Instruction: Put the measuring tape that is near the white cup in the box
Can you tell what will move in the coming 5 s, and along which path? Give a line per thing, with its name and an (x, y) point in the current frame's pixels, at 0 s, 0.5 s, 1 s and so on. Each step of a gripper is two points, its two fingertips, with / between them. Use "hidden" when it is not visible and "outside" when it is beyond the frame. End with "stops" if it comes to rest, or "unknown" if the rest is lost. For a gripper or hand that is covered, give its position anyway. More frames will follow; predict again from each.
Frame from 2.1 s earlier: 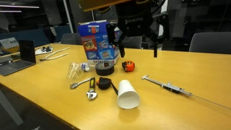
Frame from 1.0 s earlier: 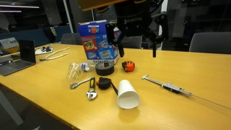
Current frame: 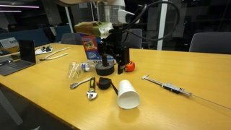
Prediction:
black measuring tape: (104, 83) (104, 83) (104, 83) (104, 83) (104, 83) (103, 85) (103, 86) (102, 87) (102, 87) (110, 75) (118, 48)
white paper cup: (128, 95) (128, 95) (128, 95) (128, 95) (128, 95) (128, 95) (129, 95) (128, 95) (128, 95) (141, 92) (151, 86)
gripper: (120, 73)/(106, 67) (116, 79)/(106, 71) (111, 81)/(104, 74) (108, 82)/(104, 76) (107, 80)/(106, 74) (103, 85)/(105, 80) (101, 89)/(104, 83) (100, 92)/(104, 86) (101, 91)/(105, 86) (111, 82)/(113, 77) (123, 47)/(121, 46)

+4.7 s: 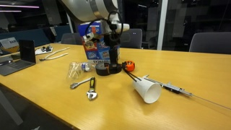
black measuring tape: (114, 68) (119, 37) (114, 18) (109, 15) (106, 17) (104, 20) hidden hidden hidden hidden hidden
white paper cup: (147, 90) (153, 84) (145, 86) (151, 85) (154, 84) (156, 83) stops
gripper: (116, 72)/(117, 68) (123, 37)/(121, 37) (120, 19)/(114, 19) (115, 14)/(108, 15) (111, 14)/(103, 14) (108, 21)/(101, 20) (109, 21)/(100, 20) (112, 15)/(103, 16) outside outside outside

